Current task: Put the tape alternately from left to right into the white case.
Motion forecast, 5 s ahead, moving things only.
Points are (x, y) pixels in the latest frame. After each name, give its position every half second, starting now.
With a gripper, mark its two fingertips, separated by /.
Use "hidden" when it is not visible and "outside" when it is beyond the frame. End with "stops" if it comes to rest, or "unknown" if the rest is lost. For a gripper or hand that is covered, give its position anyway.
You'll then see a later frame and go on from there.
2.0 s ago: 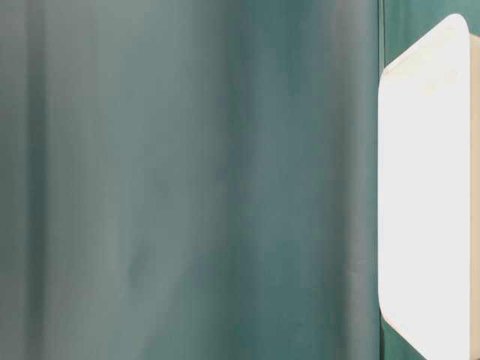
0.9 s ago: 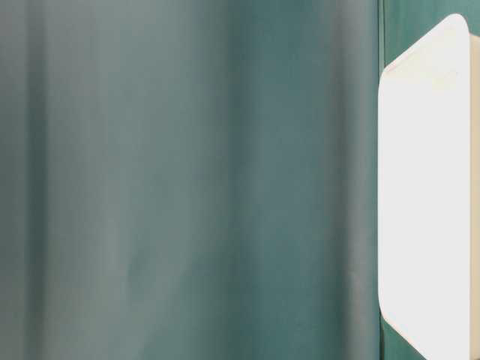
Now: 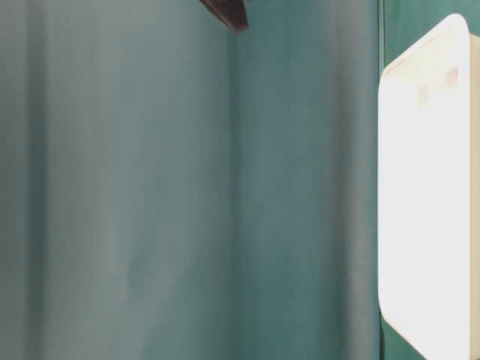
robot's left gripper: outside (348, 358)/outside (380, 347)/outside (380, 347)/outside (379, 345)/outside (380, 345)/outside (380, 346)/outside (381, 346)/outside (381, 347)/outside (380, 346)/outside (377, 344)/outside
robot's right gripper: outside/(247, 29) (346, 71)/(329, 90) (383, 96)/(361, 110) (384, 95)/(363, 110) (434, 131)/(403, 146) outside/(442, 200) outside outside outside outside outside

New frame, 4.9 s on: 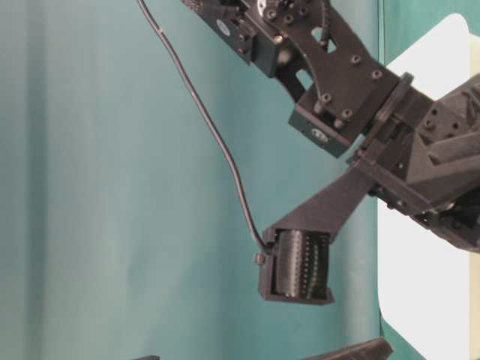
teal tape roll: hidden hidden hidden (447, 265) (408, 270) (408, 283) (443, 281) stops
robot's right gripper: outside outside outside (429, 268)/(425, 264) (383, 278)/(381, 274) (387, 284)/(384, 280) (396, 297)/(379, 270) (404, 304)/(385, 276) (407, 310)/(383, 286) (455, 280)/(418, 266) (462, 241)/(423, 236)

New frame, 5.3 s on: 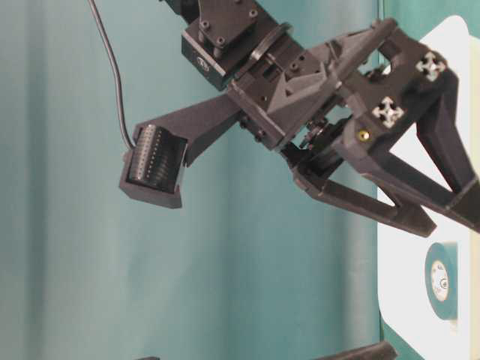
robot's left gripper: (382, 349)/outside outside outside outside outside outside outside outside outside outside outside
robot's right gripper: (467, 236)/(427, 231) (469, 234)/(426, 233) (467, 234)/(423, 234) (467, 234)/(423, 234) (473, 230)/(428, 230) (478, 223)/(433, 225) outside/(442, 217) outside/(440, 219) outside/(447, 214) stops

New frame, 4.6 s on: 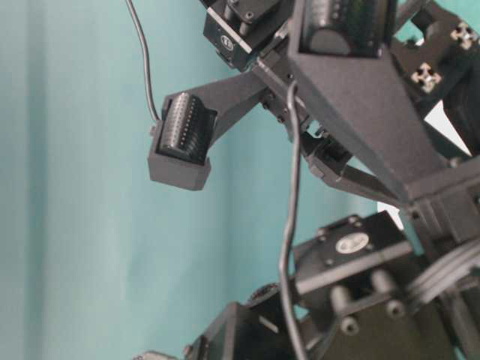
blue tape roll: hidden hidden hidden hidden hidden (460, 355) (394, 329) (377, 297) (378, 268) (405, 266) (415, 267)
robot's left gripper: outside outside outside outside outside outside (375, 336)/(376, 333) (362, 310)/(364, 303) (363, 282)/(366, 274) (370, 281)/(373, 273) (366, 288)/(376, 264)

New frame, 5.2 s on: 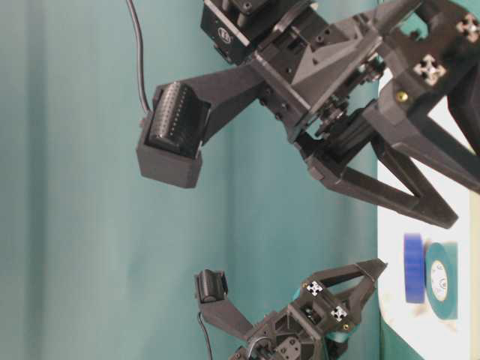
robot's left gripper: (365, 287)/(375, 263) (351, 272)/(361, 253) (352, 293)/(366, 293) (368, 318)/(389, 341) (365, 316)/(389, 339) (360, 319)/(384, 332) (360, 324)/(382, 332) stops
robot's right gripper: outside/(451, 221) outside/(452, 221) outside/(452, 221) outside/(451, 221) outside/(451, 238) outside outside outside outside outside outside

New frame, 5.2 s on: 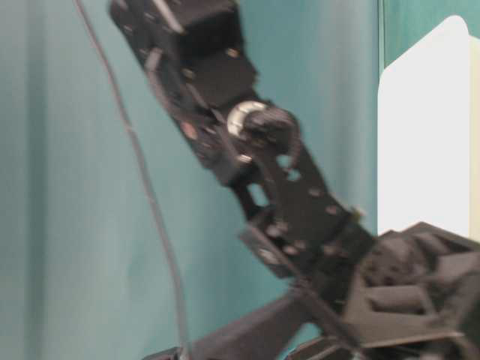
white tape roll: hidden hidden hidden (460, 228) (453, 155) (443, 124) (416, 111) (409, 107) (424, 107) (447, 109) (447, 109)
robot's right gripper: outside outside outside outside/(478, 232) outside/(473, 147) (465, 123)/(458, 124) (426, 120)/(421, 119) (417, 120)/(413, 119) (422, 117)/(415, 115) (430, 119)/(408, 114) (436, 114)/(412, 112)

